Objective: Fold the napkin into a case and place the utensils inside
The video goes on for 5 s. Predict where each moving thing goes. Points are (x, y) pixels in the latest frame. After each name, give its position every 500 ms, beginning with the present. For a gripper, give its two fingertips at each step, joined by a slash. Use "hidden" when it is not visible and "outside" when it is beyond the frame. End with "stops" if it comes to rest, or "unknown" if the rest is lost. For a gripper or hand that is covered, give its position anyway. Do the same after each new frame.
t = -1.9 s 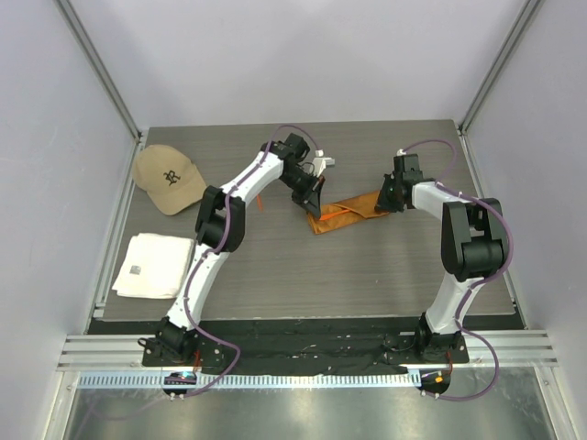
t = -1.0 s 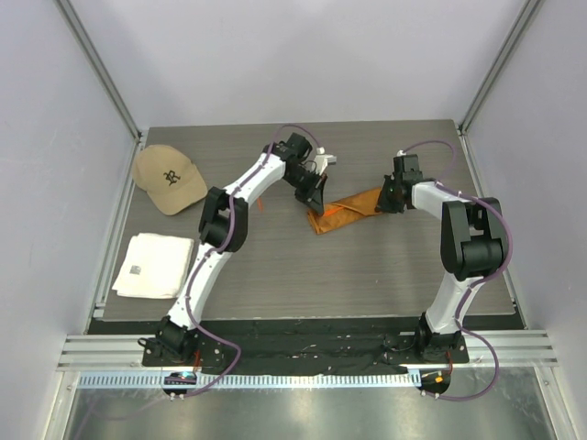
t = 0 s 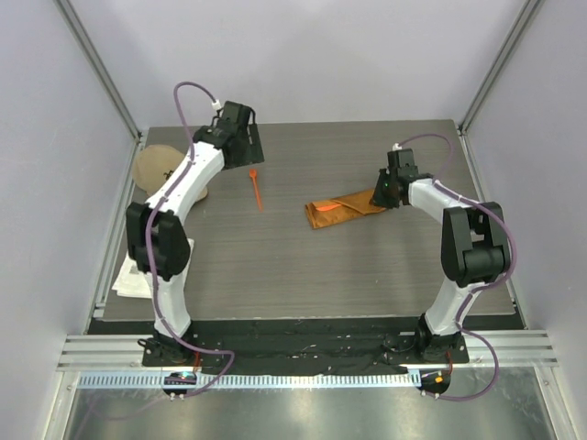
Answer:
orange plastic spoon: (256, 189) (256, 189) (256, 189) (253, 192) (278, 201) (280, 206) (294, 219) (310, 232) (311, 239) (304, 243) (301, 236)
robot's left gripper: (234, 167)/(259, 161) (235, 179)/(257, 172) (241, 180)/(258, 174) (250, 176)/(252, 176) (275, 182)/(278, 181) (273, 189)/(278, 186) (235, 201)/(251, 190) (263, 243)/(278, 226) (284, 249)/(293, 239) (292, 244)/(295, 241) (284, 233)/(284, 233)
robot's right gripper: (371, 202)/(374, 203) (352, 185)/(357, 186) (350, 191)/(355, 191) (324, 191)/(345, 192) (280, 207)/(291, 209) (279, 219)/(279, 219) (328, 227)/(329, 227) (334, 232)/(334, 231) (328, 236)/(328, 236) (326, 238)/(326, 238) (332, 244)/(349, 216)

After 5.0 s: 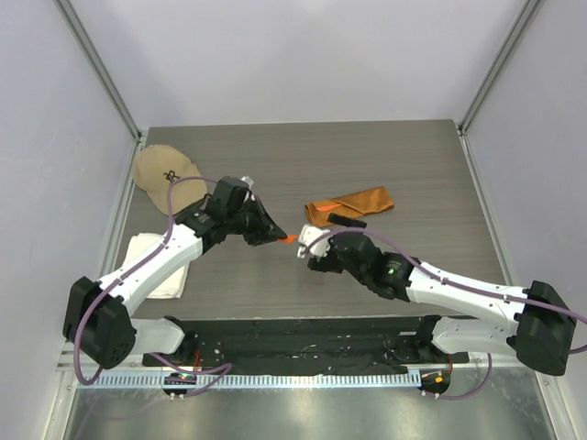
orange plastic spoon: (300, 237) (314, 224) (322, 218) (327, 216) (327, 218) (328, 219) (329, 215) (333, 212) (338, 210) (341, 208) (343, 207)
robot's left gripper: (285, 236)/(285, 236) (295, 225)/(295, 225) (309, 211)/(309, 211) (310, 215)/(310, 215) (309, 217)/(309, 217) (309, 218)/(309, 218) (311, 215)/(311, 214) (316, 215)/(316, 215) (322, 209)/(322, 209) (328, 210)/(328, 210) (324, 211)/(332, 207)
robot's right gripper: (328, 248)/(341, 219) (377, 195)/(388, 195) (382, 210)/(382, 210) (385, 203)/(385, 203) stops

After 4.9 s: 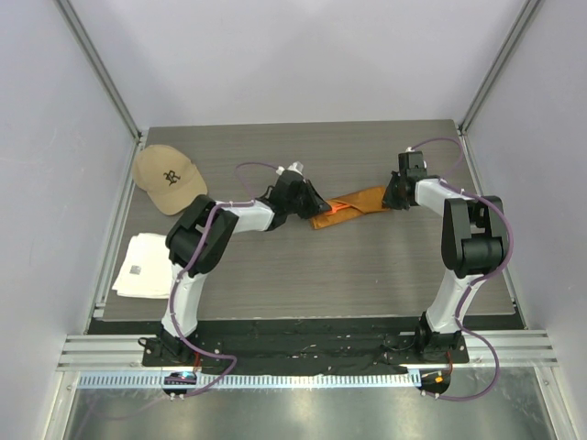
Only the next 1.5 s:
robot's left gripper: (329, 209)/(331, 208) (309, 209)/(328, 203) (278, 226)/(306, 223) (276, 272)/(298, 272)
robot's right gripper: (386, 205)/(386, 205) (386, 205)/(386, 205) (369, 177)/(389, 183) (341, 237)/(369, 241)

